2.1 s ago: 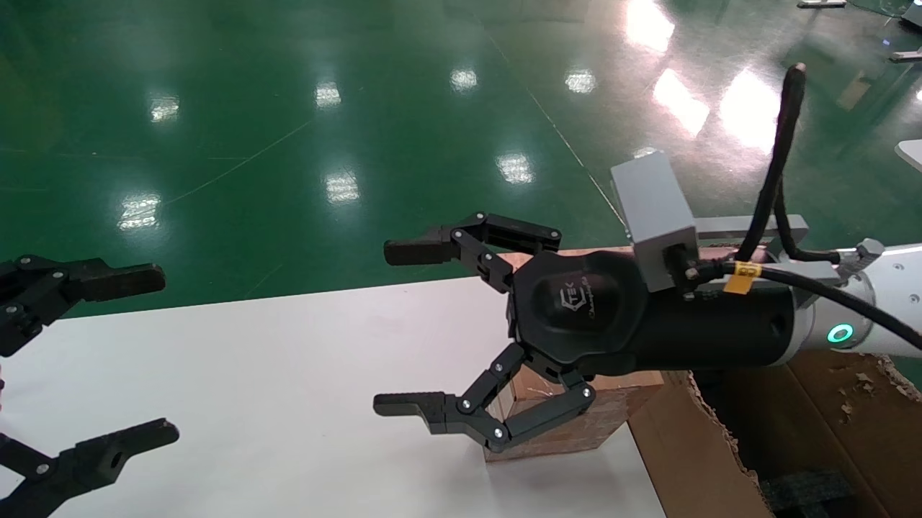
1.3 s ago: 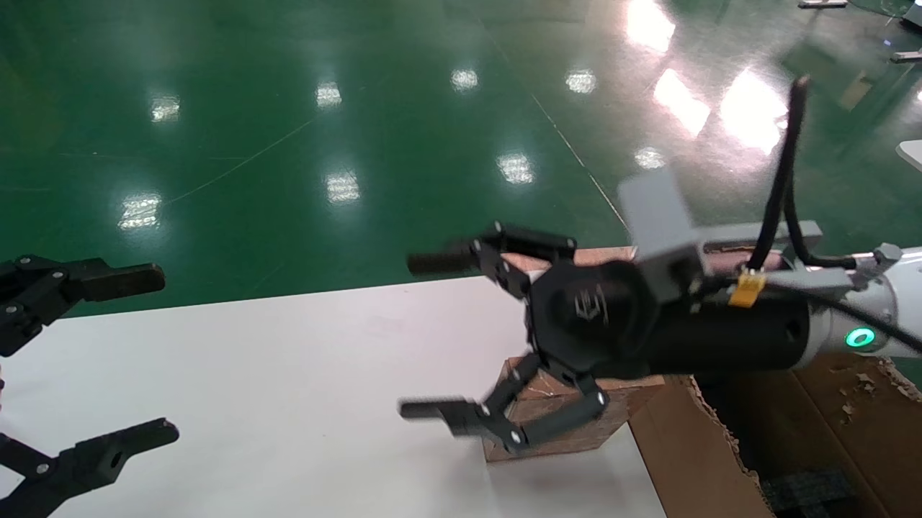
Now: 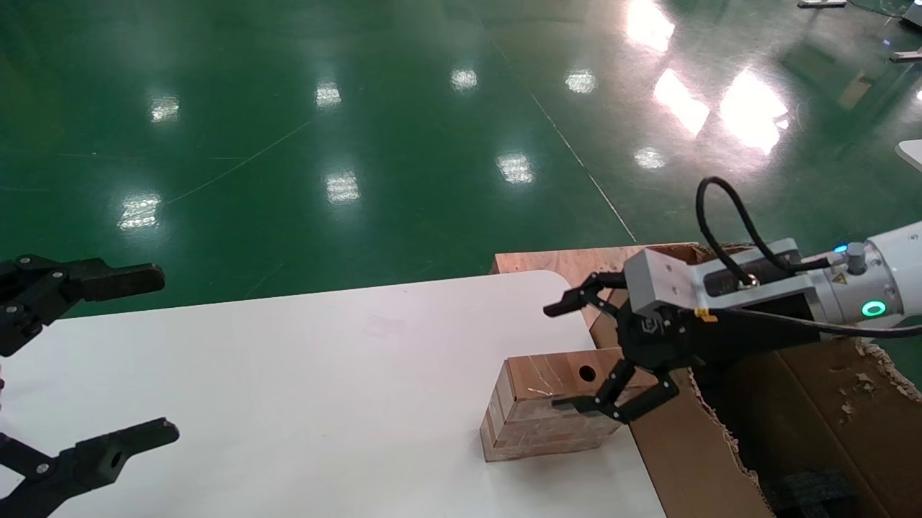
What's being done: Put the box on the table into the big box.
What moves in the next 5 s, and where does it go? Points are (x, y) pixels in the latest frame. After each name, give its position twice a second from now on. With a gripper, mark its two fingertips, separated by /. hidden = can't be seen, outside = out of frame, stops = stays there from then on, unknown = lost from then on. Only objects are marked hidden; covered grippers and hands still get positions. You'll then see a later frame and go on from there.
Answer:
small brown cardboard box with a round hole: (556, 404) (556, 404) (556, 404) (556, 404) (556, 404) (556, 404) (556, 404) (557, 403) (576, 331) (696, 239) (840, 276)
robot's left gripper: (73, 425)/(67, 288) (73, 425)/(67, 288) (73, 425)/(67, 288) (73, 425)/(67, 288) (73, 425)/(67, 288) (73, 425)/(67, 288) (80, 416)/(73, 291) (97, 388)/(92, 307) (107, 357)/(105, 331) (107, 347)/(107, 340) (107, 347)/(107, 340)
robot's right gripper: (553, 402)/(545, 328) (570, 418)/(560, 346) (575, 424)/(564, 353) (582, 420)/(571, 351) (586, 414)/(575, 347) (587, 414)/(577, 348) (584, 412)/(575, 352) (577, 403)/(571, 364) (565, 328)/(567, 301) (753, 214)/(767, 191) (899, 265)/outside

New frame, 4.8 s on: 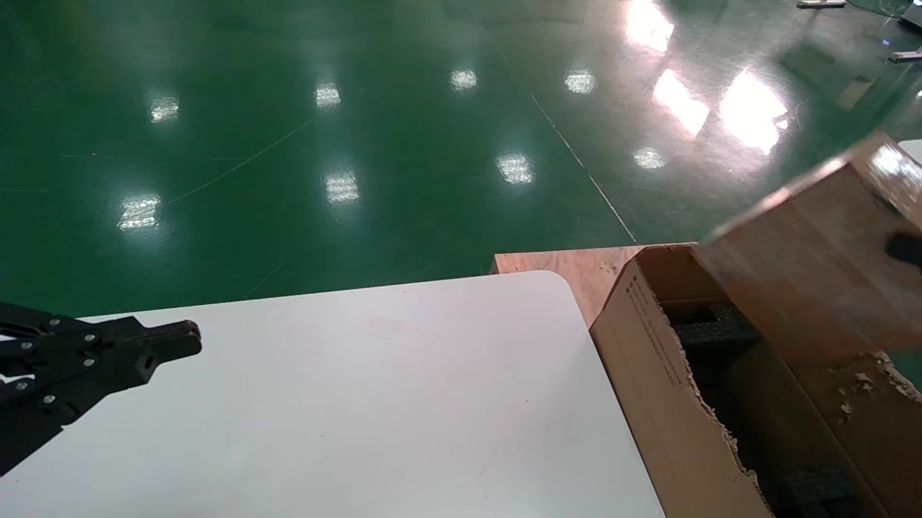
small brown cardboard box with a round hole: (836, 262) (846, 296) (856, 330) (866, 364) (854, 364) (844, 362) (837, 356) (833, 353) (842, 348) (845, 361) (840, 380)
robot's right gripper: (869, 242)/(893, 224) (910, 292)/outside (919, 321)/outside (915, 339)/outside (899, 342)/outside (878, 320)/(901, 316) (858, 320)/(880, 315) (863, 331)/(884, 327) (875, 326)/(897, 321) (878, 339)/(900, 335) (876, 363)/(899, 359)

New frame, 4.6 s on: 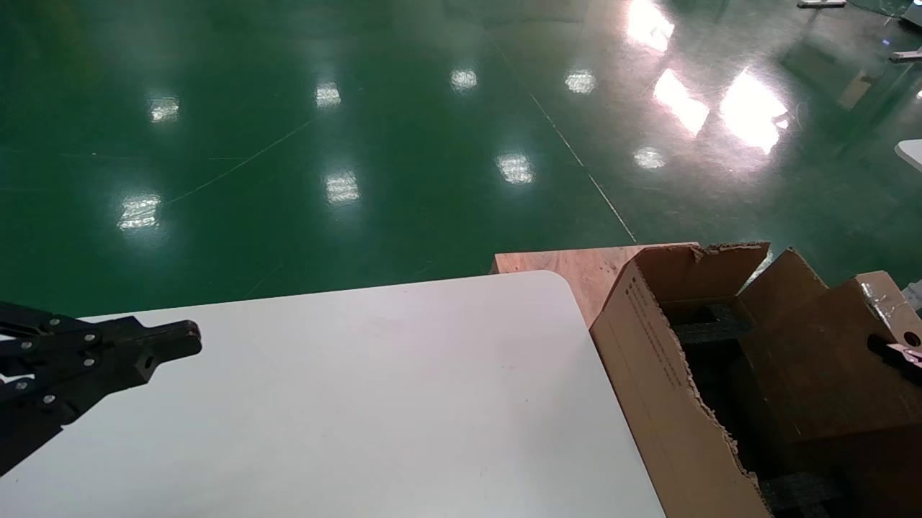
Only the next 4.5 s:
small brown cardboard box with a round hole: (846, 364) (839, 384) (833, 404) (815, 407) (810, 400) (785, 399) (760, 419) stops
robot's left gripper: (107, 347)/(107, 340) (107, 347)/(107, 340) (107, 347)/(107, 340) (107, 347)/(107, 340) (107, 346)/(107, 340) (107, 350)/(106, 337) (104, 371)/(100, 318) (87, 405)/(81, 296) (74, 422)/(68, 287) (73, 424)/(67, 287)
robot's right gripper: (879, 343)/(901, 339) (874, 368)/(897, 364) (866, 388)/(888, 385) (843, 388)/(863, 385) (836, 380)/(856, 375) (834, 379)/(859, 374) (799, 352)/(836, 337) (687, 273)/(728, 237) (643, 256)/(683, 213) (607, 242)/(641, 187)

